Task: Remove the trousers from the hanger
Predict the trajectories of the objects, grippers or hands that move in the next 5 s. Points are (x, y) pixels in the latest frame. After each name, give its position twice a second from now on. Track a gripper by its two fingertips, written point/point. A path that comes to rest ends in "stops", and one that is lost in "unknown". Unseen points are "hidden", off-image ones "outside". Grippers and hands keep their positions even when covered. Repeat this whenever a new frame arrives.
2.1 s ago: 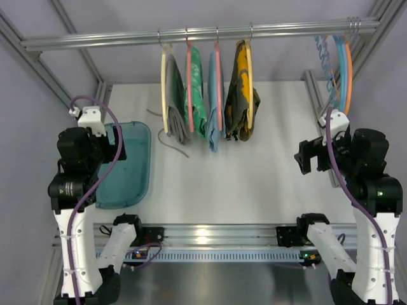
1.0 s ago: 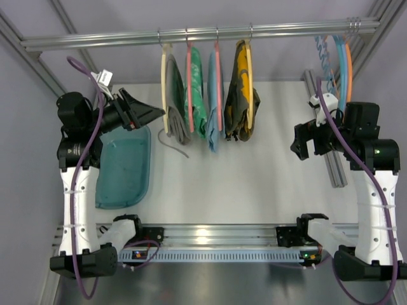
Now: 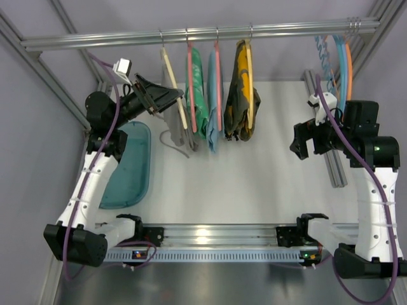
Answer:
grey trousers: (177, 109) (184, 124) (180, 120) (175, 126) (169, 144) (162, 141) (163, 138) (167, 132) (169, 128) (168, 132) (170, 133)
cream hanger: (174, 86) (174, 76) (172, 81) (169, 96) (165, 123) (161, 131) (158, 128) (158, 122) (158, 116) stops
robot's left gripper: (182, 95)/(183, 92) (179, 78)/(179, 77) (180, 74)/(180, 74) (177, 105)/(177, 106) (174, 137)/(174, 140) (171, 151)/(172, 155) (171, 151)/(172, 156) (167, 147)/(170, 152) (136, 143)/(157, 160) (146, 139)/(166, 157) (152, 132)/(170, 150)
robot's right gripper: (291, 147)/(314, 137) (291, 147)/(314, 137) (289, 144)/(312, 134) (281, 120)/(301, 109) (220, 105)/(233, 91) (166, 116)/(175, 105) (146, 128)/(152, 125) (144, 127)/(144, 127) (144, 121)/(144, 121) stops

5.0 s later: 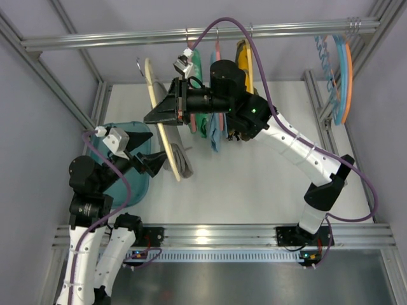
cream hanger: (160, 119) (160, 119) (160, 121) (160, 121) (161, 120) (162, 121) (165, 121) (168, 114) stops
robot's left gripper: (152, 133)/(170, 151) (145, 121)/(165, 133) (155, 128)/(172, 146) (159, 128)/(170, 138) (157, 128)/(171, 143) (156, 130)/(171, 149) (156, 131)/(171, 153) (159, 135)/(174, 157) (160, 139)/(174, 160) (158, 130)/(174, 150) (160, 131)/(168, 140)
robot's right gripper: (144, 120)/(144, 120) (144, 121)/(144, 121) (144, 123)/(144, 123) (145, 124)/(145, 124) (147, 123)/(147, 123) (149, 129)/(149, 129) (154, 123)/(154, 123) (154, 117)/(154, 117) stops

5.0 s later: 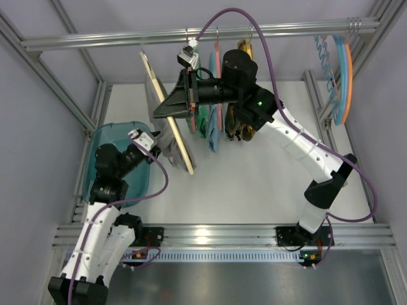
grey trousers: (169, 128) (161, 127) (157, 122) (120, 97) (59, 83) (93, 125) (115, 156) (121, 167) stops
cream hanger: (167, 112) (168, 113) (173, 121) (177, 128) (180, 135) (177, 138) (175, 135) (177, 134) (180, 137) (176, 152) (170, 165)
robot's left gripper: (161, 131)/(168, 139) (156, 119)/(156, 119) (134, 88)/(134, 88) (81, 29)/(81, 29) (10, 17)/(10, 17) (48, 88)/(48, 88) (82, 124)/(82, 124) (105, 153)/(110, 152) (103, 137)/(128, 136) (131, 133)/(152, 155) (137, 134)/(152, 154)
robot's right gripper: (153, 115)/(153, 115) (155, 116)/(155, 116) (161, 127)/(161, 127) (167, 137)/(167, 137) (169, 143)/(169, 143) (167, 149)/(167, 149) (166, 147)/(166, 147) (170, 147)/(170, 147) (175, 149)/(175, 149) (176, 175)/(176, 175) (170, 186)/(170, 186)

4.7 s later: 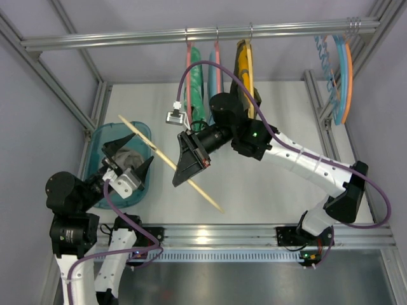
cream hanger: (171, 164) (169, 166) (168, 166) (168, 170) (167, 175) (168, 166) (164, 152) (162, 147) (176, 124) (222, 98) (288, 102)
robot's left gripper: (136, 134)/(153, 156) (134, 141)/(150, 161) (133, 142)/(147, 159) (140, 140)/(148, 153) (147, 142)/(147, 143) (143, 136)/(144, 137) (137, 129)/(138, 130) (133, 130)/(133, 131) (127, 111)/(149, 135) (113, 90)/(143, 112) (119, 87)/(146, 101)
robot's right gripper: (173, 185)/(173, 185) (169, 182)/(169, 182) (168, 180)/(168, 181) (169, 187)/(169, 187) (169, 185)/(169, 184) (188, 163)/(193, 142) (191, 169)/(199, 147) (191, 160)/(192, 158) (206, 138)/(207, 137) (262, 121)/(263, 119) (315, 157)/(317, 156)

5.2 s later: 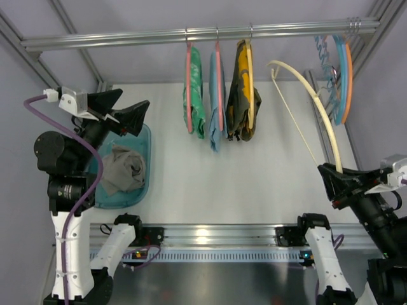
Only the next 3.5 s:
cream hanger: (309, 111) (327, 74) (331, 68) (333, 69) (330, 70) (326, 71) (329, 74) (328, 77)
robot's left gripper: (121, 89)/(147, 101) (119, 99)/(146, 111) (118, 103)/(146, 116) (118, 104)/(146, 116) (120, 105)/(147, 117) (126, 105)/(151, 116) (139, 105)/(160, 112) (131, 141)/(154, 145)
robot's right gripper: (321, 161)/(323, 160) (339, 94)/(342, 94) (338, 88)/(340, 88) (346, 86)/(348, 87) (333, 103)/(335, 103) (330, 110)/(350, 112) (300, 111)/(323, 106) (259, 160)/(274, 151)

